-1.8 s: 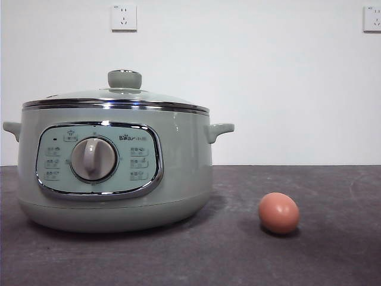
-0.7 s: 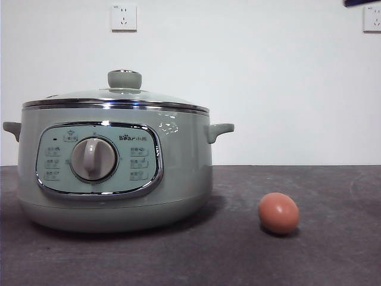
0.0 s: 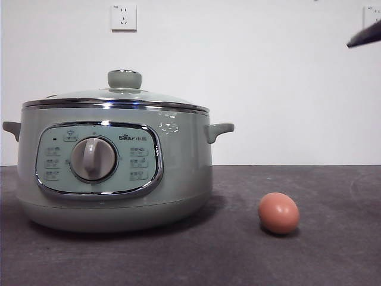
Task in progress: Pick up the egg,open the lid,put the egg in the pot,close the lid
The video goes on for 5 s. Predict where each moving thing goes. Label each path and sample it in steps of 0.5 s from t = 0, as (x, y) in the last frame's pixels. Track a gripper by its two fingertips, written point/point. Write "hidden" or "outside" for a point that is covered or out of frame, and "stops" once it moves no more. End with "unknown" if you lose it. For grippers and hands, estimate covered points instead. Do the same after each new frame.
brown egg: (279, 213) (279, 213) (278, 213) (274, 213) (299, 118) (326, 70) (337, 65) (327, 59) (235, 38) (150, 77) hidden
glass pot lid with knob: (116, 96) (116, 96) (116, 96) (116, 96) (116, 96) (116, 96) (116, 96) (112, 88) hidden hidden hidden
left gripper: outside outside outside outside (55, 2)/(86, 0) (89, 43)/(122, 35) (111, 81)/(144, 76) (106, 76)/(139, 74) outside outside outside
right gripper: (316, 0)/(348, 46) (272, 90)/(323, 110) (248, 198)/(304, 202) (253, 209)/(293, 209) (278, 112)/(319, 114) (304, 63)/(347, 65) (316, 59)/(359, 60) (306, 52)/(348, 53) (219, 28)/(253, 37) (135, 67)/(165, 73) (108, 133)/(139, 136)

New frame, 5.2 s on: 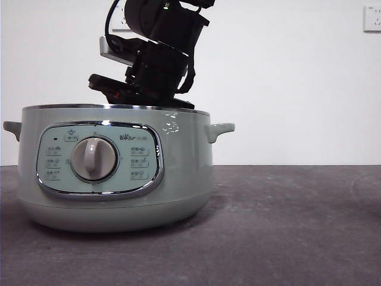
glass pot lid with knob: hidden hidden hidden (78, 4) (101, 30) (114, 74) (121, 91) (116, 95) stops
left gripper: outside outside outside outside outside (111, 65)/(146, 64) (115, 80)/(148, 79) (111, 85)/(145, 86) (110, 86)/(144, 86) stops
right gripper: (109, 154)/(140, 156) (110, 158)/(150, 161) (128, 83)/(170, 89) outside outside outside outside outside outside outside outside

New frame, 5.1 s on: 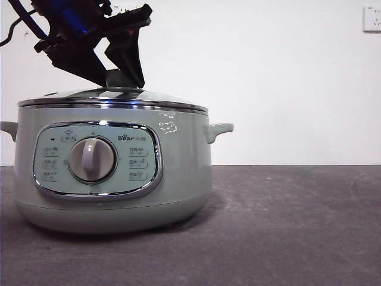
left gripper: (107, 87)/(142, 87) (110, 71)/(148, 67) outside outside (26, 33)/(32, 27) (0, 8)/(2, 4) outside outside outside outside outside

